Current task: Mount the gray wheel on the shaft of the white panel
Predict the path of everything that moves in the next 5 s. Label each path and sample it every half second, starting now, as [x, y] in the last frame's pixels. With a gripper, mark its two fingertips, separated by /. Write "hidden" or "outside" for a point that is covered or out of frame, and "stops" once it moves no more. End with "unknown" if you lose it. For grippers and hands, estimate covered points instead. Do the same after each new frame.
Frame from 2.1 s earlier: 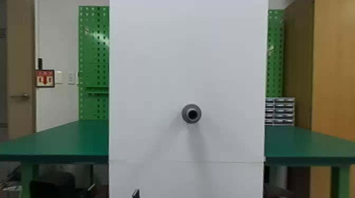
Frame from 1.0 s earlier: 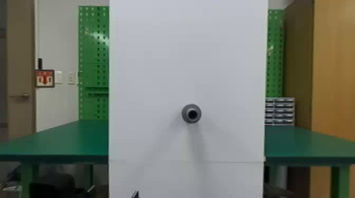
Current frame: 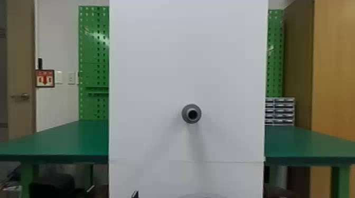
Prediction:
gray five-spoke wheel: [204, 197] [205, 197] [202, 183] [199, 168] [196, 151] [193, 134] [191, 120] [195, 116] stops
robot's left gripper: [106, 175]/[141, 179] [107, 175]/[141, 179] [106, 176]/[141, 179] [108, 177]/[142, 180] [110, 178]/[145, 182] [113, 178]/[148, 183] [114, 177]/[149, 182] [115, 177]/[150, 182] stops
robot's right gripper: outside outside [243, 187]/[247, 187] [239, 160]/[243, 160] [238, 140]/[241, 140] [235, 127]/[239, 127] [232, 120]/[235, 121] [236, 119]/[240, 119] [237, 119]/[240, 120] [236, 120]/[239, 121] [234, 120]/[237, 121]

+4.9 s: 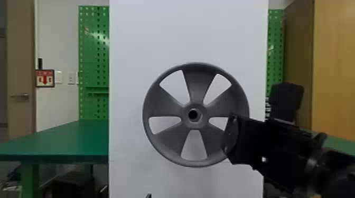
robot's right gripper: [233, 119]/[237, 120] [234, 119]/[237, 120] [232, 119]/[235, 120] [231, 120]/[234, 120] [227, 121]/[230, 122] [228, 121]/[231, 121] [224, 121]/[227, 122] [224, 122]/[227, 122] [226, 122]/[229, 123] [228, 121]/[231, 121] [231, 120]/[234, 121]

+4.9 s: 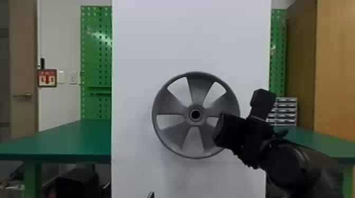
robot's right gripper: [231, 120]/[233, 121] [232, 121]/[235, 122] [232, 120]/[235, 121] [229, 119]/[242, 125] [222, 116]/[249, 128] [220, 116]/[248, 127] [217, 115]/[245, 127] [212, 127]/[242, 139] [209, 148]/[241, 158] [211, 171]/[244, 177] outside

